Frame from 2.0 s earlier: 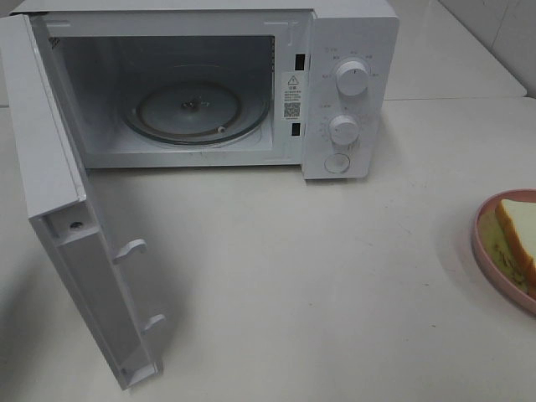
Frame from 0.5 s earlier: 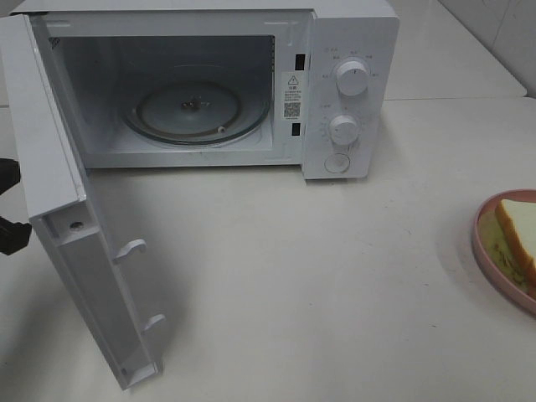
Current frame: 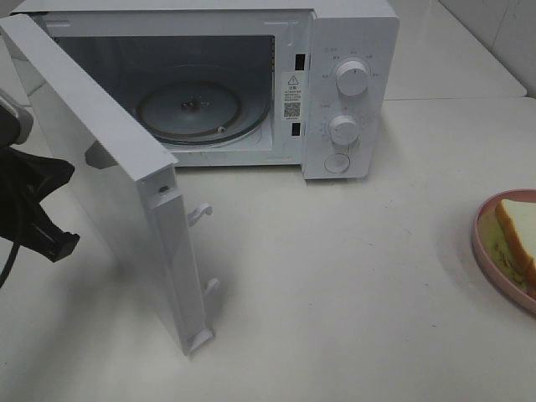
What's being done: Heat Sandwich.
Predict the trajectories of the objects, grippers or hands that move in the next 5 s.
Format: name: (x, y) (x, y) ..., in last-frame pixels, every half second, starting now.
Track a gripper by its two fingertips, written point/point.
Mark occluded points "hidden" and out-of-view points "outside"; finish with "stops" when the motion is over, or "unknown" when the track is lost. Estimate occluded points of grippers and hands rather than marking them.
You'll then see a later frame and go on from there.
white microwave door: (104, 176) (136, 156) (160, 133) (169, 117) (169, 114) (169, 114) (169, 113) (170, 110) (170, 107) stops
black robot gripper: (72, 166)/(71, 173) (125, 150)/(126, 157) (151, 129)/(152, 136) (153, 120)/(154, 127) (164, 114)/(164, 122) (174, 107)/(174, 116) (176, 101)/(176, 110) (170, 95)/(171, 103) (180, 93)/(181, 102) (189, 91)/(190, 100) (180, 103)/(183, 110)

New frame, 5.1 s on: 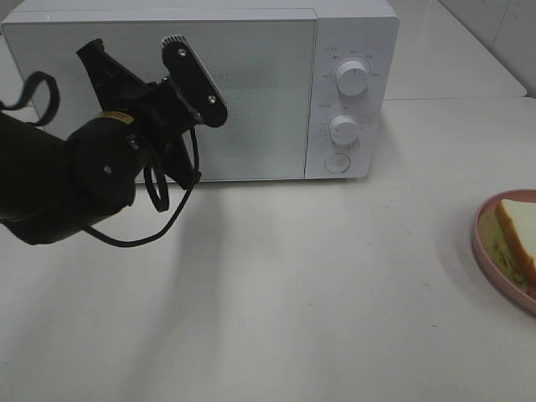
black robot gripper: (178, 106)/(182, 112) (212, 141)/(211, 148) (110, 130)/(110, 137) outside outside outside outside outside outside outside outside

